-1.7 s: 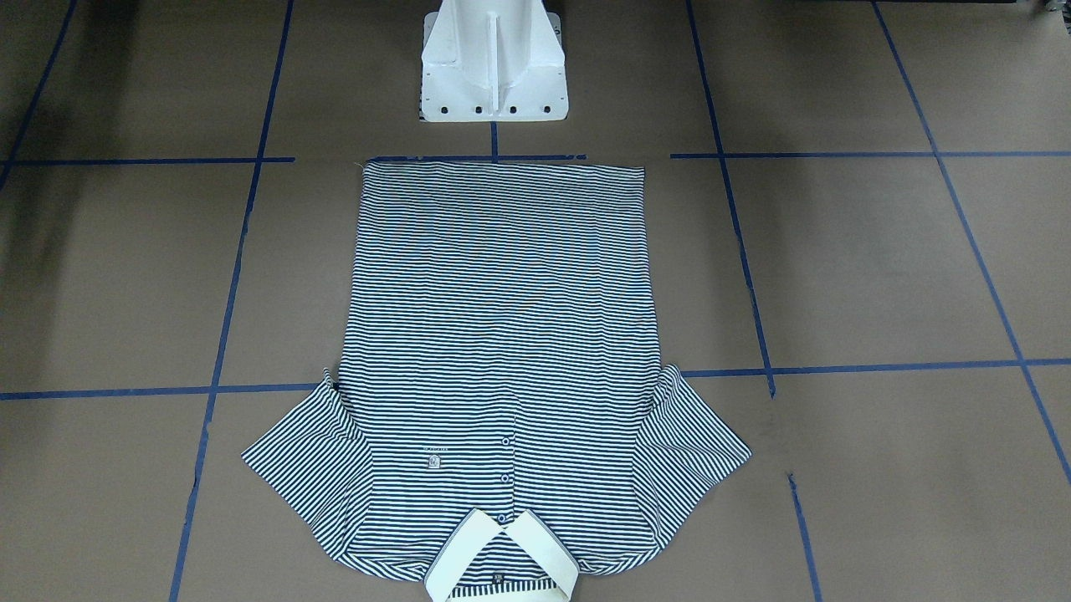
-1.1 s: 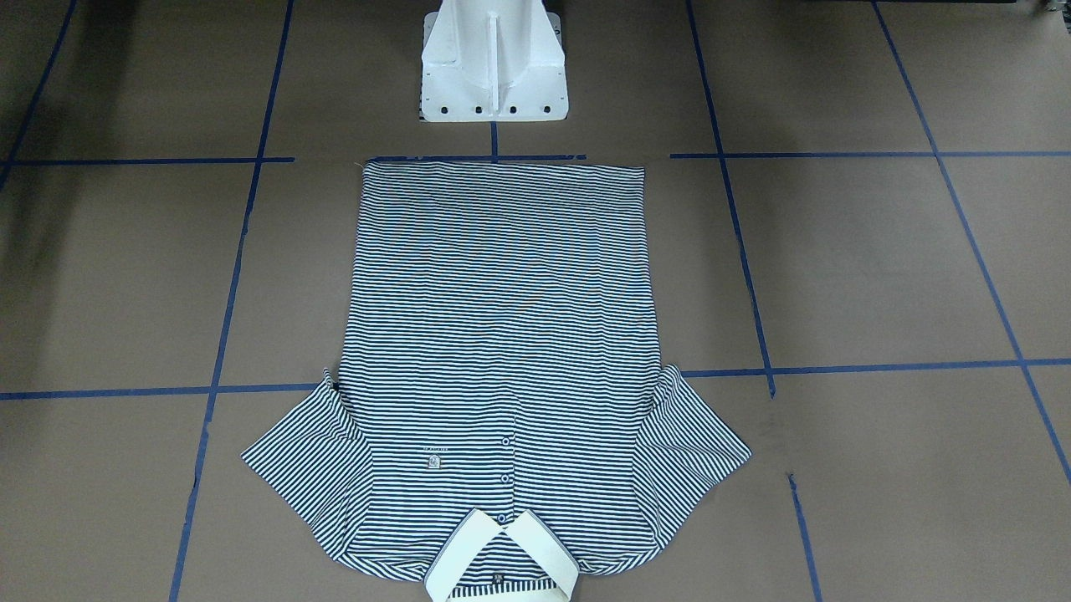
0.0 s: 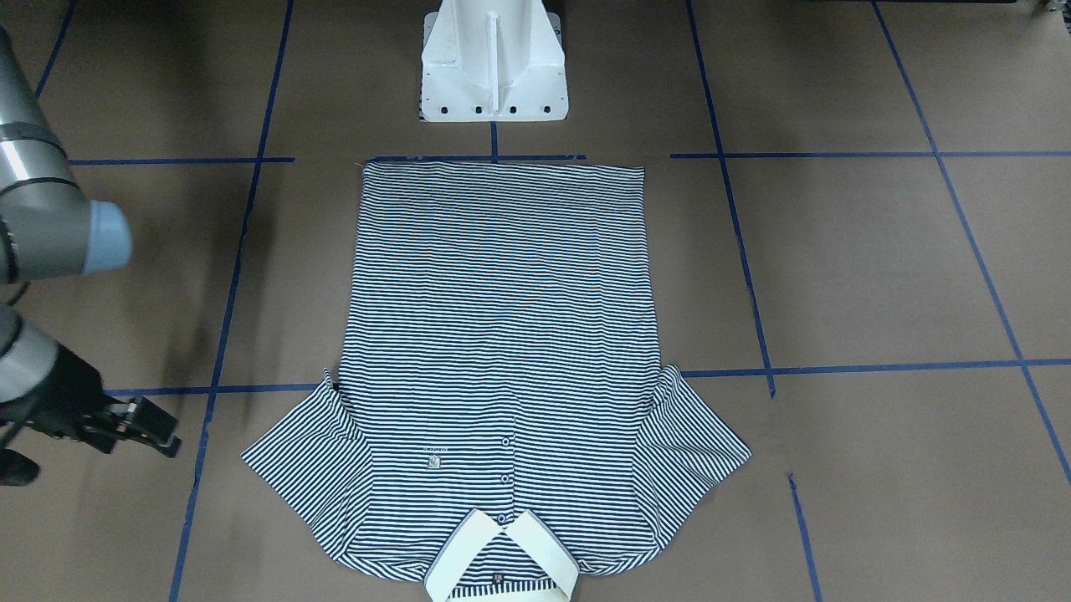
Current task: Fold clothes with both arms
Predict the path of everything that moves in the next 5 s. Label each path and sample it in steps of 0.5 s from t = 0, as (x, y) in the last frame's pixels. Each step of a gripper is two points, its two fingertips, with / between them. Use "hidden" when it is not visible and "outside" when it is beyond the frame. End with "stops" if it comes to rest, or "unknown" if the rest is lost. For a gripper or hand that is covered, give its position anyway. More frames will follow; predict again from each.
robot's left gripper: outside outside outside outside outside outside outside outside outside/(1069, 233) (1002, 295)/(940, 275) (839, 374)/(778, 363)
robot's right gripper: (167, 446)/(105, 445) (274, 474)/(232, 466) (274, 471)/(244, 465) (272, 470)/(240, 464) (262, 467)/(232, 460) (253, 464)/(253, 464) (308, 451)/(307, 450) (411, 451)/(411, 451) (405, 470)/(401, 469) (420, 481)/(377, 472) (277, 460)/(213, 452)

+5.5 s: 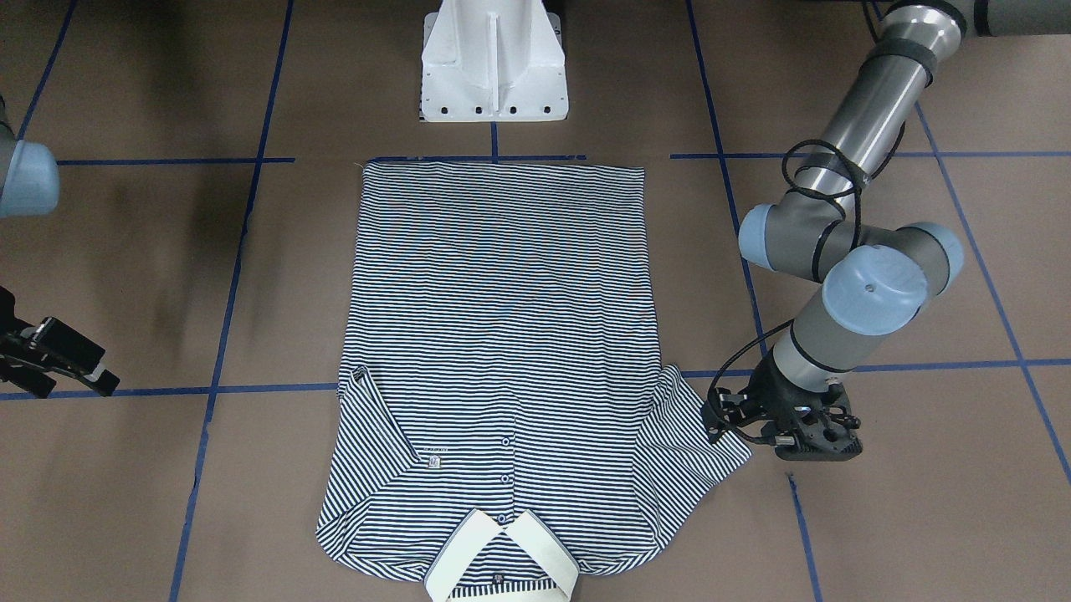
robot's left gripper: (766, 439)/(712, 437) (758, 452)/(714, 452) (762, 455)/(721, 456) (755, 454)/(717, 454) (747, 456)/(726, 456) (725, 457)/(723, 457) (645, 442)/(644, 442) (619, 460)/(618, 460) (645, 448)/(624, 448) (688, 396)/(641, 393) (705, 335)/(660, 327)
robot's right gripper: (115, 392)/(55, 395) (97, 373)/(39, 377) (94, 374)/(37, 377) (93, 371)/(36, 374) (92, 370)/(36, 373) (93, 368)/(37, 371) (97, 369)/(40, 373) (99, 370)/(42, 374) (106, 371)/(49, 376) (223, 352)/(173, 348) (361, 222)/(318, 213)

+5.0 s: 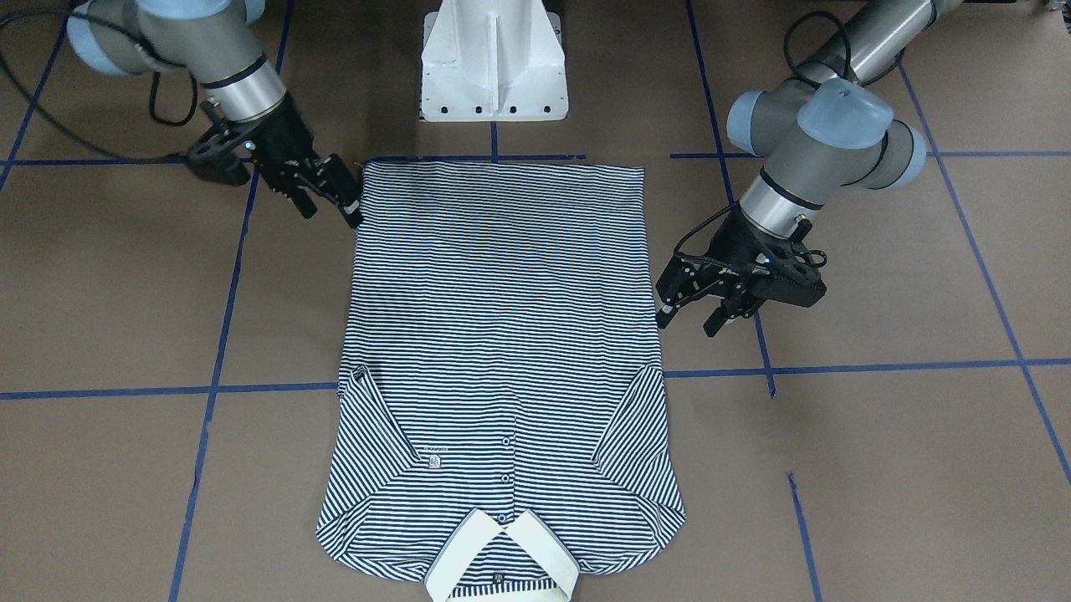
robot's left gripper: (705, 337)/(660, 328) (707, 328)/(663, 319) (707, 327)/(663, 318) (708, 328)/(663, 318) (710, 329)/(665, 320) (700, 318)/(657, 312) (661, 219)/(620, 217) (638, 180)/(599, 184) (645, 174)/(611, 180) (649, 172)/(619, 178) (634, 175)/(630, 176)
robot's right gripper: (358, 227)/(315, 218) (380, 182)/(340, 170) (389, 174)/(352, 162) (390, 175)/(358, 165) (376, 178)/(363, 173) (373, 175)/(372, 174) stops

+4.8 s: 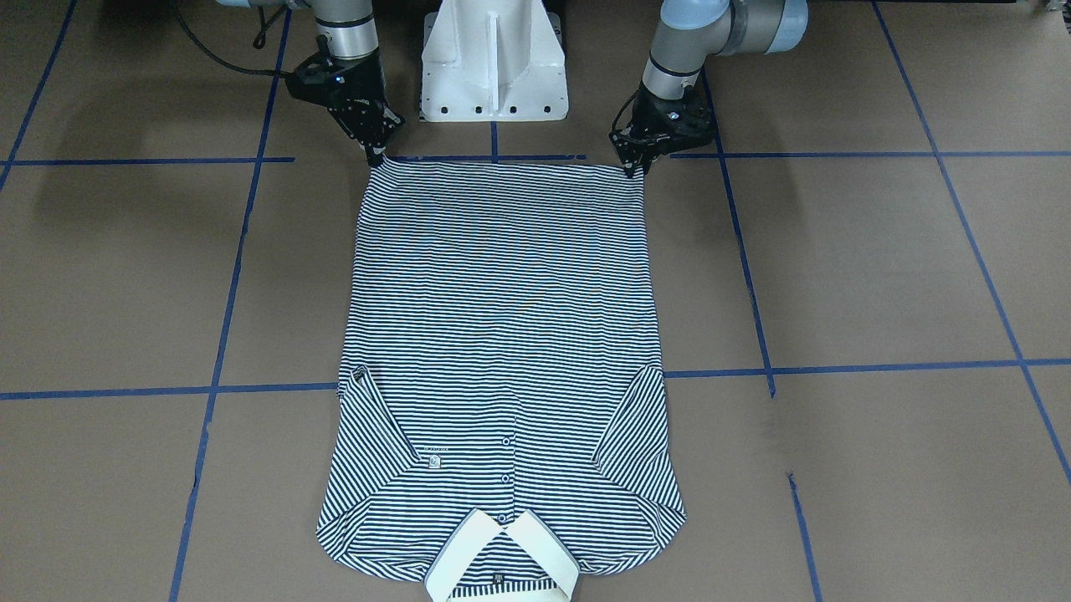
striped polo shirt: (502, 383) (501, 374) (496, 339) (499, 323) (503, 350) (508, 379) (510, 389) (512, 394) stops
robot's left gripper: (644, 174)/(623, 178) (624, 164)/(623, 164) (603, 97)/(602, 97) (607, 114)/(606, 114) (604, 231)/(604, 231) (668, 335)/(667, 335) (692, 393)/(691, 393) (694, 430)/(693, 430) stops
robot's right gripper: (378, 168)/(377, 168) (373, 162)/(372, 162) (353, 121)/(352, 120) (366, 135)/(365, 135) (373, 253)/(371, 253) (337, 354)/(336, 354) (335, 438)/(334, 438) (342, 459)/(342, 459) (352, 463)/(351, 463) (355, 473)/(354, 472) (354, 480)/(353, 480)

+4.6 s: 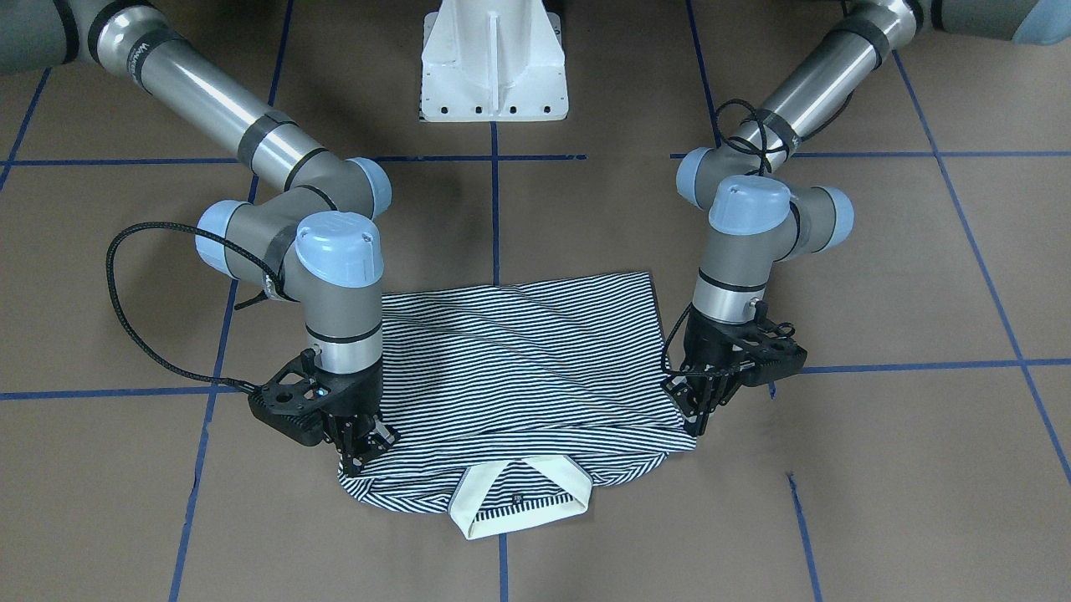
striped polo shirt: (514, 398) (514, 398) (514, 398) (514, 398) (514, 398) (514, 398) (514, 398) (514, 398) (509, 394) (493, 378) (477, 363)
robot's left gripper: (695, 436)/(690, 437) (695, 435)/(689, 437) (695, 434)/(686, 437) (688, 432)/(678, 434) (680, 419)/(670, 421) (687, 418)/(677, 420) stops
robot's right gripper: (355, 474)/(354, 473) (354, 481)/(353, 480) (351, 484)/(343, 479) (368, 479)/(334, 461) (350, 367)/(316, 353) (356, 314)/(324, 300) (358, 314)/(327, 300) (362, 309)/(335, 298) (362, 307)/(340, 298) (355, 304)/(350, 302) (331, 261)/(330, 261)

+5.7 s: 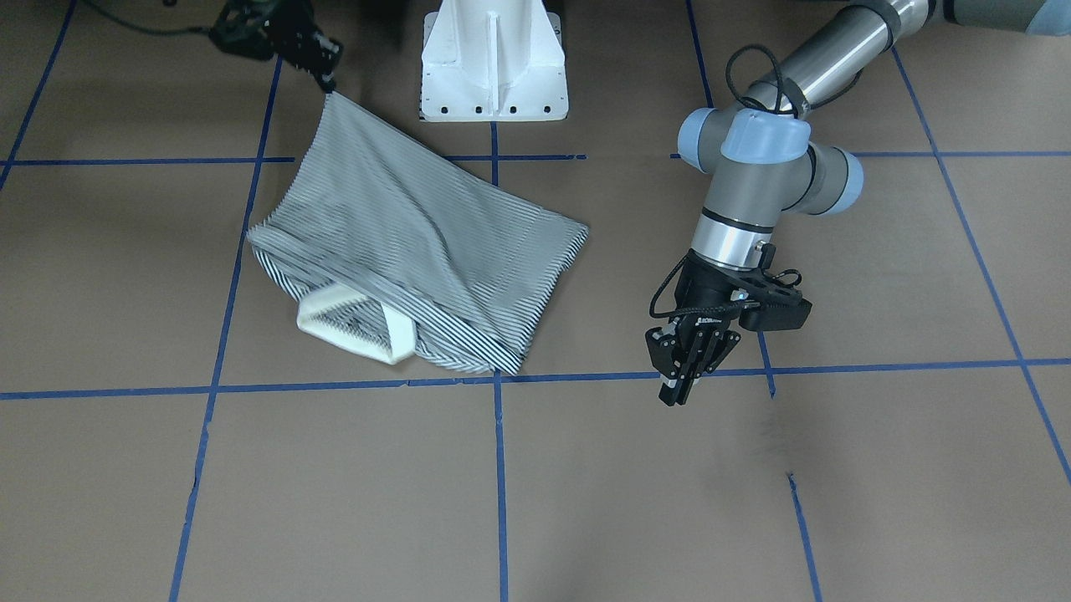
striped polo shirt: (407, 247) (398, 224) (395, 216) (395, 216) (395, 216) (395, 216) (400, 218) (426, 232) (452, 245) (482, 267) (537, 337)
robot's left gripper: (676, 405)/(666, 406) (642, 335)/(633, 335) (588, 233)/(576, 234) (569, 197)/(551, 202) (571, 191)/(549, 198) (572, 197)/(549, 204) (569, 200)/(550, 206) (556, 203)/(555, 203) (593, 213)/(592, 213) (638, 308)/(637, 308) (669, 471)/(668, 471)
robot's right gripper: (331, 93)/(331, 92) (328, 64)/(315, 61) (334, 128)/(294, 121) (316, 208)/(271, 197) (311, 220)/(265, 207) (311, 220)/(265, 207) (312, 218)/(267, 205) (313, 217)/(267, 205) (314, 214)/(269, 202) stops

